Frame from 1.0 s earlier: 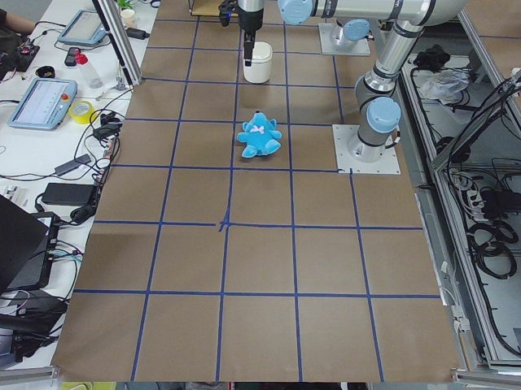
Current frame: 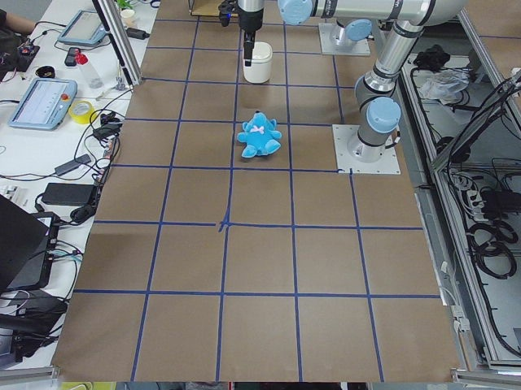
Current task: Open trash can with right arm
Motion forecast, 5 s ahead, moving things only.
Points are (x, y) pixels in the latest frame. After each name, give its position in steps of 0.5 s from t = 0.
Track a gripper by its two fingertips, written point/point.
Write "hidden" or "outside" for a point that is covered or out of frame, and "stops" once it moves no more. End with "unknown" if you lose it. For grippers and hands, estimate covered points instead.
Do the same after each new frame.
right gripper: (259, 17)/(259, 17) (259, 26)/(259, 26) (259, 34)/(259, 34) (259, 40)/(259, 40) (259, 45)/(259, 45) (259, 37)/(259, 37) (259, 28)/(259, 28) (259, 22)/(259, 22) (259, 17)/(259, 17) stops

